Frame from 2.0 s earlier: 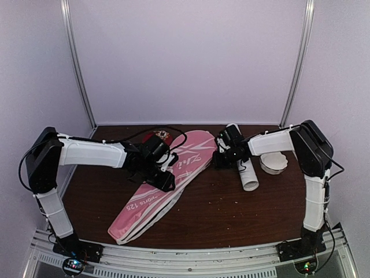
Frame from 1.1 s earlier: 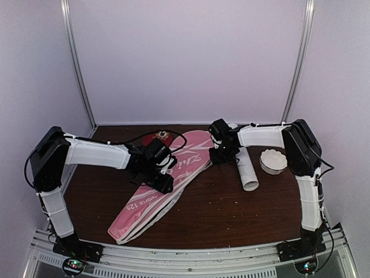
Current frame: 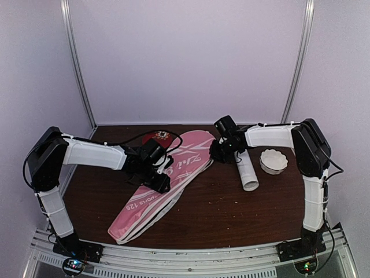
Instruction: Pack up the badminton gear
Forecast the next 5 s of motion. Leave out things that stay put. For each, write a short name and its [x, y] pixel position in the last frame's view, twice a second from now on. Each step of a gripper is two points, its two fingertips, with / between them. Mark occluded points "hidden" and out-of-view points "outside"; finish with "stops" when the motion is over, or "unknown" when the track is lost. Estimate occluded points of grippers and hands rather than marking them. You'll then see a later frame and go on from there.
pink racket bag: [165, 185] [164, 187] [163, 190] [161, 192] stops
robot's left gripper: [160, 186]/[169, 190] [161, 188]/[169, 191] [157, 198]/[162, 200] stops
robot's right gripper: [211, 157]/[214, 159] [213, 166]/[217, 168] [212, 171]/[216, 173] [204, 170]/[208, 173] [209, 173]/[209, 173] [223, 171]/[224, 171] [219, 166]/[227, 167] [202, 163]/[208, 163] [209, 170]/[214, 169] [210, 170]/[215, 169] [212, 168]/[212, 168]

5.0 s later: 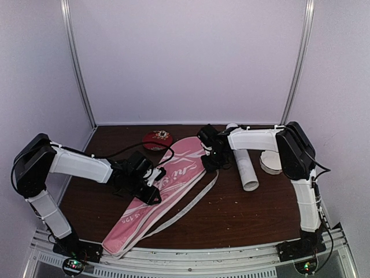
pink racket bag: [162, 193] [166, 192] [173, 188] [175, 188] [175, 188] [175, 188] [172, 191] [170, 192] [171, 190] [172, 189] [178, 182]
robot's left gripper: [156, 200]/[161, 202] [162, 200]/[164, 201] [172, 193]/[176, 194] [175, 190]/[182, 191] [166, 191]/[172, 192] [184, 179]/[185, 179] [183, 180]/[184, 180] [184, 177]/[185, 177] [188, 180]/[189, 180] [186, 179]/[188, 178] [160, 188]/[169, 192]
robot's right gripper: [212, 168]/[212, 168] [203, 176]/[203, 176] [207, 170]/[207, 170] [203, 176]/[203, 176] [206, 175]/[206, 175] [205, 175]/[205, 175] [202, 184]/[202, 184] [203, 185]/[203, 185] [206, 175]/[206, 175] [200, 185]/[200, 185] [208, 171]/[208, 171]

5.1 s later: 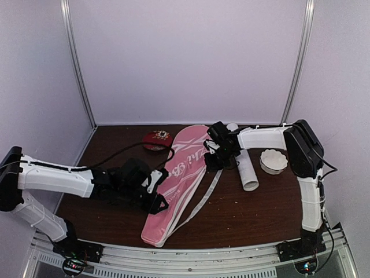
pink racket bag: [179, 181] [183, 178] [184, 178] [188, 174] [191, 173] [190, 171] [192, 170] stops
robot's left gripper: [159, 200]/[168, 205] [153, 225]/[159, 240] [160, 227]/[163, 241] [167, 222]/[172, 233] [170, 221]/[175, 232] [174, 222]/[177, 235] [179, 221]/[182, 232] [180, 219]/[183, 230] [181, 219]/[184, 230] [182, 218]/[185, 230] [177, 214]/[183, 240]
robot's right gripper: [209, 169]/[209, 169] [212, 166]/[212, 166] [211, 167]/[211, 167] [204, 182]/[204, 182] [197, 201]/[197, 201] [199, 196]/[199, 196] [201, 202]/[201, 202] [194, 223]/[194, 223] [191, 232]/[191, 232] [194, 232]/[196, 231] [201, 203]/[212, 199]

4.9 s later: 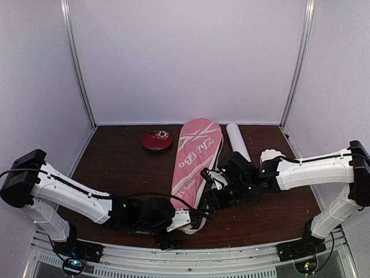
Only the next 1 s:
robot's left gripper: [178, 216]/[184, 241] [153, 164]/[169, 181] [106, 159]/[123, 156]
robot's right gripper: [198, 209]/[209, 206] [222, 154]/[241, 153] [244, 156]/[262, 156]

